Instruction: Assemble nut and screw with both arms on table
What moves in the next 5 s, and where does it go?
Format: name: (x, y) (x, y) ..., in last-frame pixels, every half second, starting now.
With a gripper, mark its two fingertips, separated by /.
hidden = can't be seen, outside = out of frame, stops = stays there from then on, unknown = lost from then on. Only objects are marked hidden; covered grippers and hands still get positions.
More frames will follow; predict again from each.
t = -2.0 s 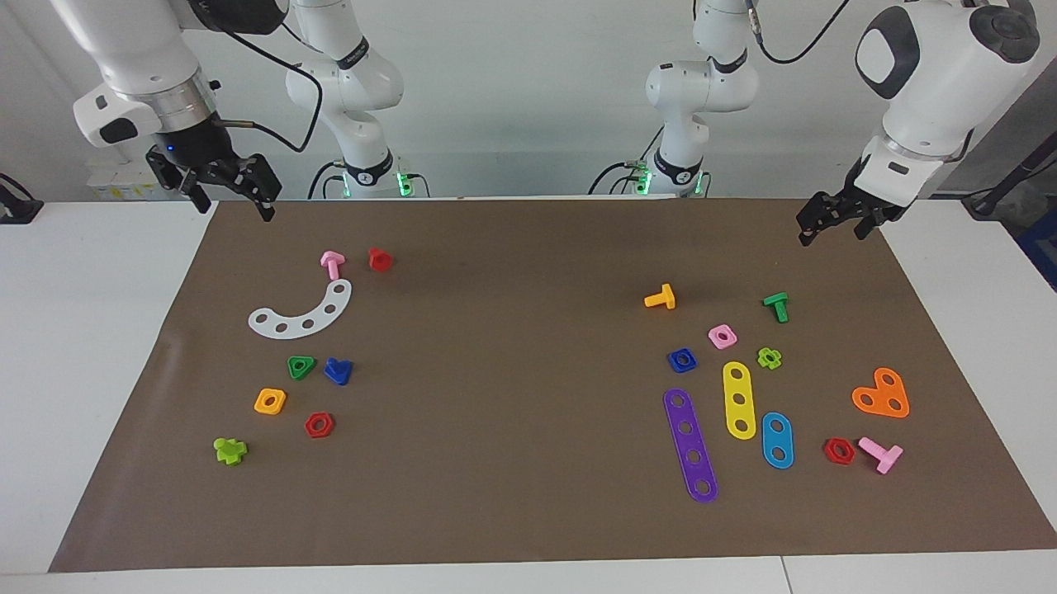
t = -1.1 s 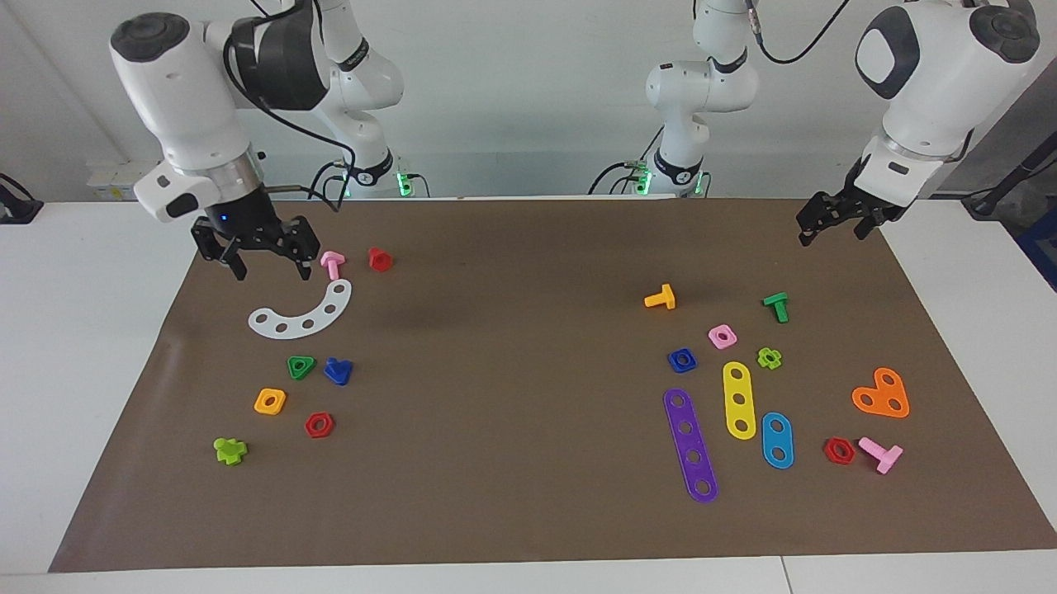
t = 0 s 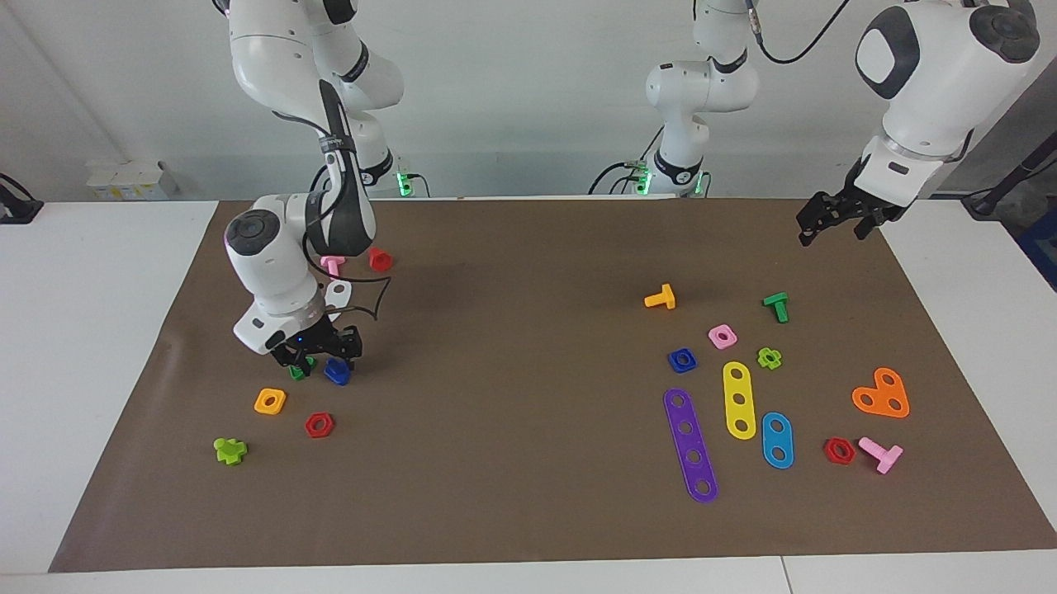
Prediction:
blue screw: (339, 371) (339, 371) (339, 371) (339, 371) (357, 370) (490, 361) (534, 369) stops
robot's right gripper: (310, 371)/(350, 367) (319, 373)/(347, 369) (327, 376)/(341, 374) (329, 376)/(339, 375) (371, 369)/(382, 367) (484, 360)/(494, 359) (530, 374)/(540, 373) (527, 367)/(540, 365) (479, 352)/(528, 352) (366, 332)/(419, 341) (259, 262)/(315, 273)

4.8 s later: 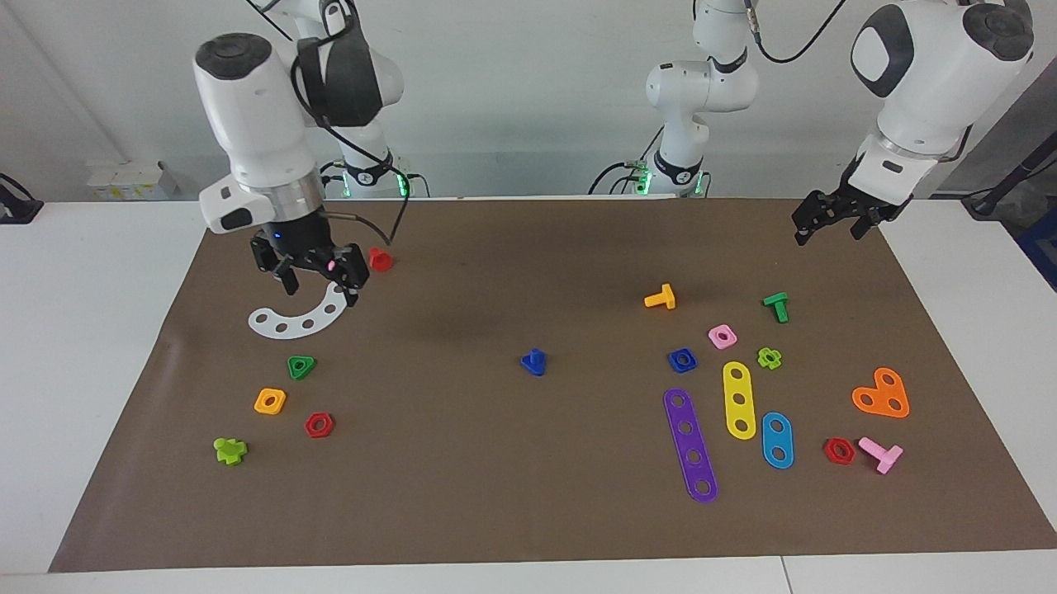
blue square nut: (682, 360) (682, 360) (682, 360) (682, 360) (682, 360) (682, 360) (682, 360) (682, 360) (682, 360) (681, 363) (641, 359)
robot's left gripper: (805, 240)/(857, 234) (793, 244)/(846, 239) (730, 288)/(777, 279) (714, 335)/(755, 323) (704, 369)/(739, 354) (681, 375)/(713, 360) (674, 371)/(706, 359) (674, 369)/(702, 359) (676, 368)/(695, 361) (676, 369)/(696, 363) (637, 368)/(658, 363)
robot's right gripper: (295, 291)/(349, 302) (220, 218)/(278, 226) stops

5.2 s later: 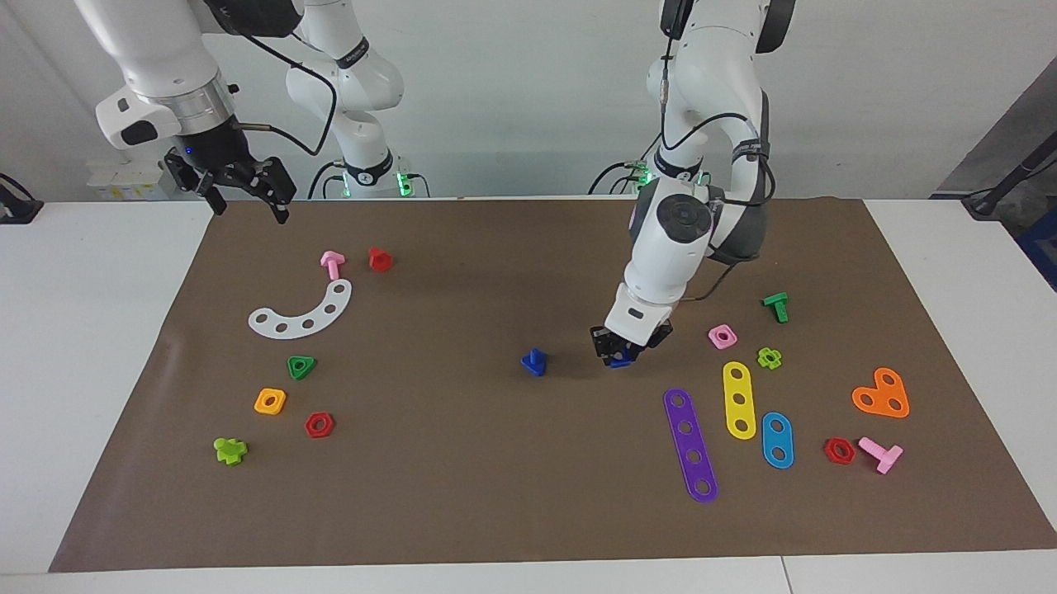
blue square nut: (618, 356) (581, 354) (552, 345) (537, 337) (533, 340) (534, 342) (535, 346) (535, 348) (536, 351) (537, 356) (535, 360)
robot's left gripper: (610, 362)/(632, 358) (562, 358)/(584, 355) (538, 349)/(561, 346) (525, 344)/(548, 342) (521, 345)/(544, 343) (522, 347)/(544, 345) (521, 354)/(544, 352) (523, 356)/(545, 353) (525, 359)/(548, 356) (524, 363)/(548, 360) (518, 362)/(556, 358)

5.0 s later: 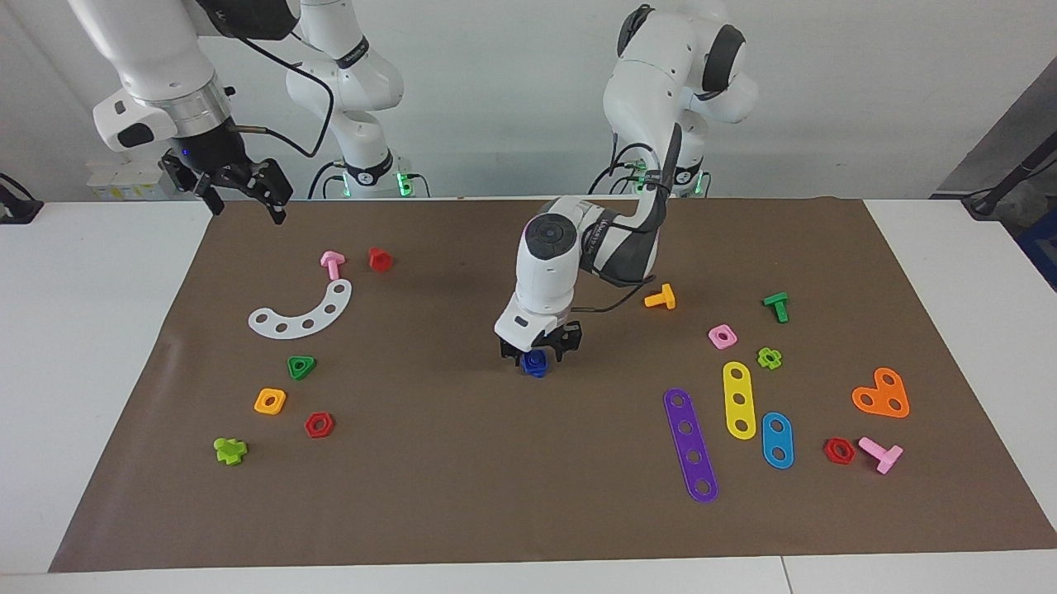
robot's left gripper: (518, 363)/(556, 358) (587, 349)/(628, 340) (748, 287)/(797, 283) (806, 234)/(860, 235) (798, 223)/(853, 219) (805, 227)/(860, 224) (806, 226)/(863, 225) (807, 233)/(864, 232) (818, 235)/(874, 232) (818, 223)/(876, 221) (827, 220)/(885, 218)

